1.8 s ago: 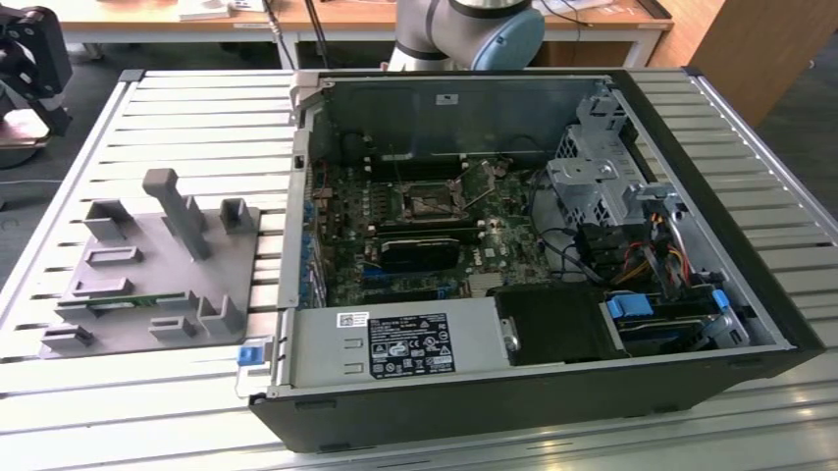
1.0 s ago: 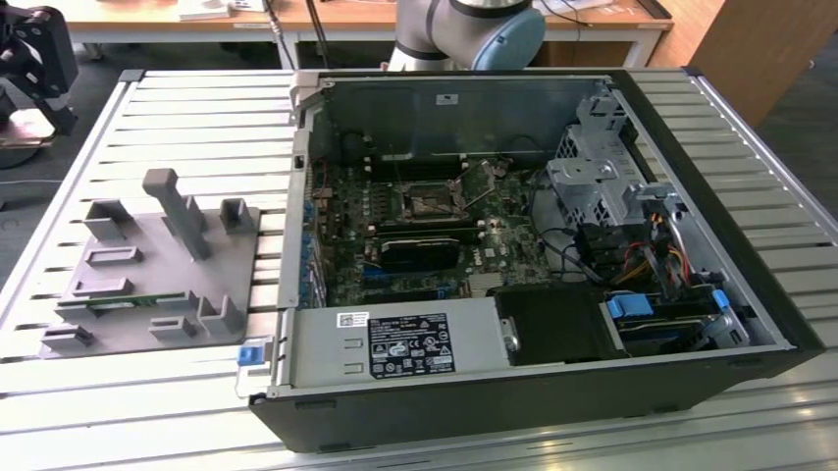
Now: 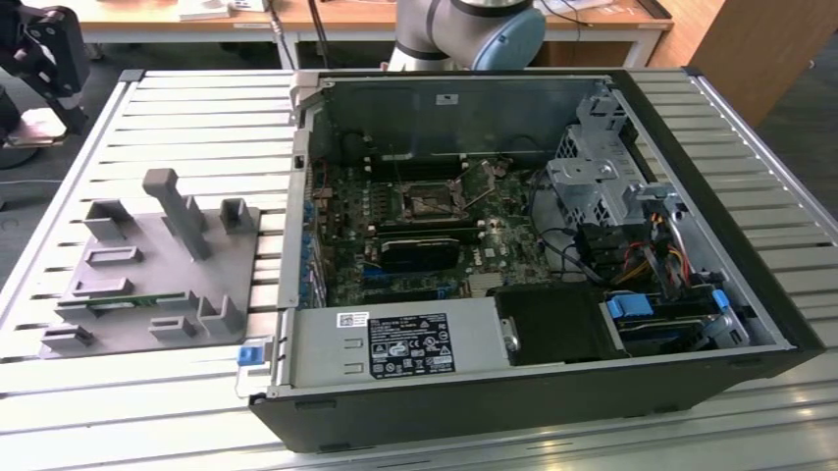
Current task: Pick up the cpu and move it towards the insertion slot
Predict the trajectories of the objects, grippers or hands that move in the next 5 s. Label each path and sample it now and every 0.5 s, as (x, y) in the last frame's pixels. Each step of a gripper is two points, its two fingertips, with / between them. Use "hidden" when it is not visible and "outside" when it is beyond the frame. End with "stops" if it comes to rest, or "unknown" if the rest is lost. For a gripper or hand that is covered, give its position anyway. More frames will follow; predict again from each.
square silver CPU: (35, 127) (42, 126) (49, 126) (56, 126) (63, 125) (69, 125) (75, 125) (81, 124) (86, 124) (91, 123) (97, 123)
gripper: (81, 127)/(26, 129) (87, 127)/(33, 129) (93, 126)/(39, 129) (99, 126)/(45, 128) (105, 126)/(52, 128) (111, 125)/(57, 128) (116, 125)/(63, 127) (121, 125)/(68, 127) (126, 124)/(73, 127) (131, 124)/(78, 126) (136, 124)/(84, 126)

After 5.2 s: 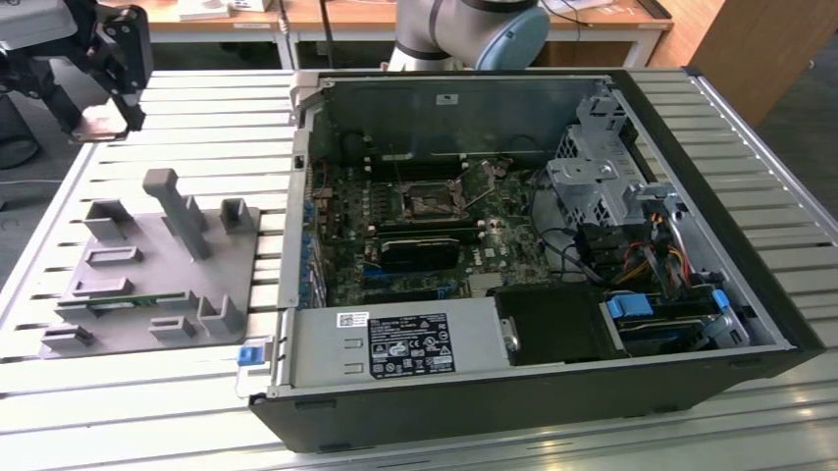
square silver CPU: (99, 123) (104, 122) (108, 122) (113, 121) (118, 121) (123, 121) (128, 120) (133, 120) (138, 119) (142, 118) (146, 117)
gripper: (138, 124)/(85, 126) (143, 123)/(90, 125) (147, 122)/(95, 124) (152, 121)/(99, 123) (156, 121)/(104, 123) (160, 120)/(108, 122) (165, 119)/(113, 121) (169, 118)/(118, 120) (174, 117)/(123, 119) (178, 116)/(127, 118) (183, 115)/(132, 117)

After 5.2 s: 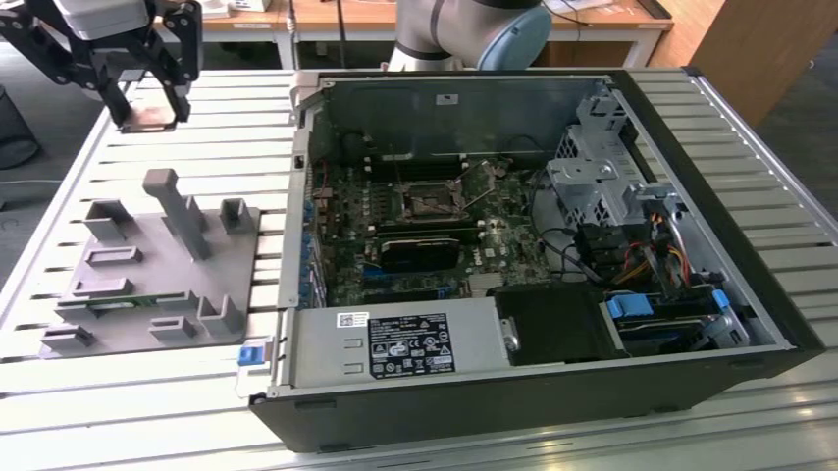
square silver CPU: (148, 116) (154, 115) (159, 114) (164, 113) (170, 111) (176, 109) (182, 108) (189, 106) (195, 105) (202, 103) (208, 102)
gripper: (185, 115)/(134, 117) (189, 114)/(138, 116) (194, 112)/(143, 114) (199, 110)/(149, 112) (204, 109)/(154, 111) (209, 108)/(160, 110) (215, 107)/(165, 109) (221, 105)/(172, 107) (228, 104)/(180, 106) (235, 103)/(187, 104) (241, 102)/(193, 103)

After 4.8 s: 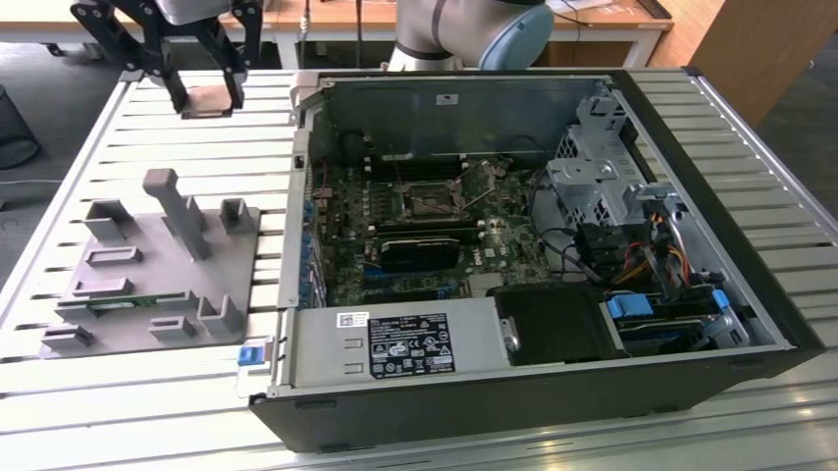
square silver CPU: (206, 102) (212, 101) (219, 99) (225, 98) (232, 97) (238, 96) (244, 96) (248, 96) (254, 96) (261, 96) (268, 94)
gripper: (239, 102)/(191, 104) (245, 101)/(197, 102) (251, 100)/(203, 101) (257, 99)/(209, 101) (263, 98)/(216, 100) (269, 97)/(222, 99) (274, 97)/(227, 98) (278, 97)/(231, 98) (284, 96)/(237, 98) (291, 96)/(244, 98) (298, 96)/(251, 97)

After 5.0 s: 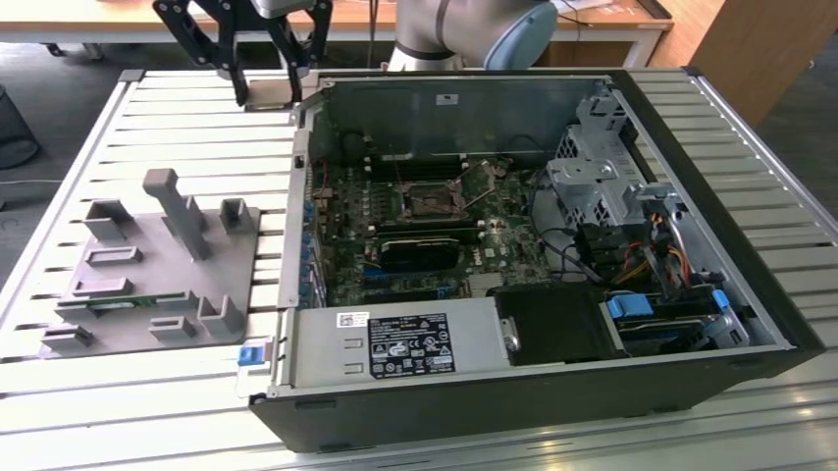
square silver CPU: (268, 94) (276, 94) (283, 94) (292, 93) (301, 93) (310, 92) (318, 91) (326, 90) (334, 89) (341, 87) (350, 85)
gripper: (298, 96)/(251, 97) (305, 96)/(259, 97) (313, 95)/(267, 97) (321, 95)/(275, 96) (329, 95)/(284, 96) (337, 94)/(292, 95) (346, 93)/(301, 94) (354, 92)/(309, 93) (362, 90)/(317, 92) (369, 89)/(325, 90) (377, 86)/(333, 88)

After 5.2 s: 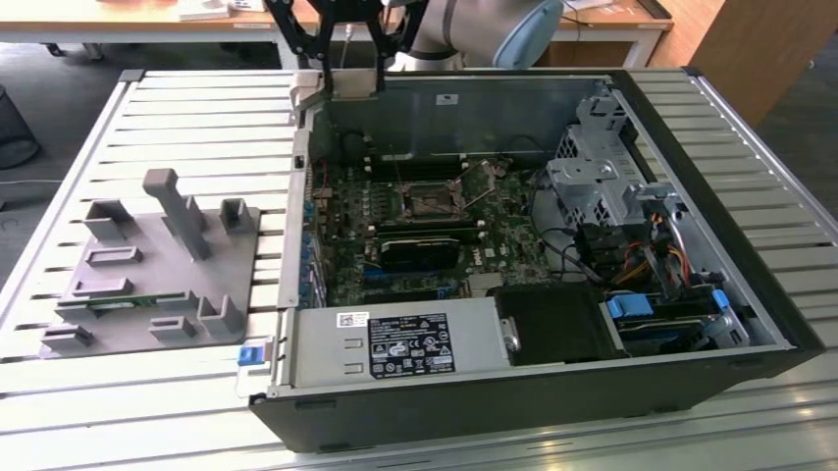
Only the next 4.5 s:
square silver CPU: (354, 84) (363, 81) (371, 79) (378, 77) (387, 77) (396, 76) (405, 75) (414, 74) (424, 73) (433, 72)
gripper: (379, 85)/(336, 87) (388, 83)/(344, 84) (396, 80)/(353, 82) (403, 79)/(361, 80) (412, 78)/(370, 80) (420, 77)/(378, 79) (428, 77)/(387, 78) (437, 76)/(396, 77) (446, 75)/(405, 77) (455, 75)/(414, 76)

